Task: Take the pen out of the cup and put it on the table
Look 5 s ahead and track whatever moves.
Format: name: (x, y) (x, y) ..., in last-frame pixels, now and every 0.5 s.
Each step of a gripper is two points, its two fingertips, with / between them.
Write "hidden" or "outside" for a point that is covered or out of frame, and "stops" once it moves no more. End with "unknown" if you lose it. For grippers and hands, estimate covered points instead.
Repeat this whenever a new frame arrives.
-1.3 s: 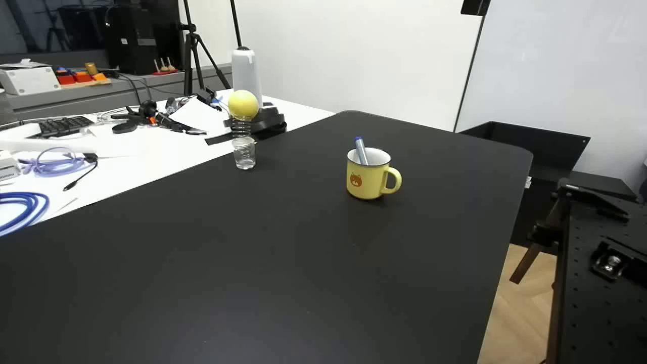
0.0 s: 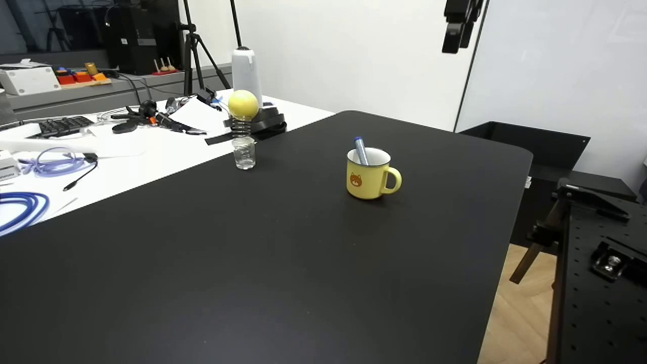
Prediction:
blue and gray marker pen: (365, 165) (365, 165) (365, 165) (365, 165) (365, 165) (366, 165) (369, 166) (375, 166) (375, 153) (370, 129) (365, 132)
yellow mug with bear picture: (371, 174) (371, 174) (371, 174) (371, 174) (371, 174) (371, 174) (374, 175) (382, 177) stops
black robot gripper: (449, 52)/(463, 47) (404, 103)/(424, 92) (377, 135)/(400, 120) (371, 137)/(397, 122) (357, 140)/(386, 126) (351, 143)/(375, 130) (356, 144)/(372, 135) (360, 144)/(371, 137) (360, 131)/(369, 126) (353, 106)/(363, 101) (344, 110)/(354, 104)

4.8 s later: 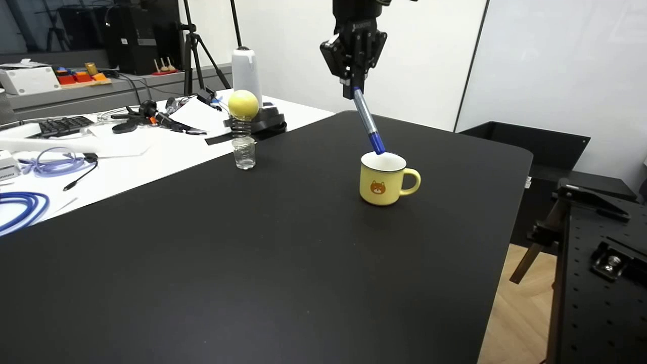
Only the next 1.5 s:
blue and gray marker pen: (369, 120) (358, 151) (348, 181) (343, 206)
black robot gripper: (349, 97)/(359, 92) (336, 129)/(345, 123) (323, 160)/(332, 154) (316, 182)/(327, 173)

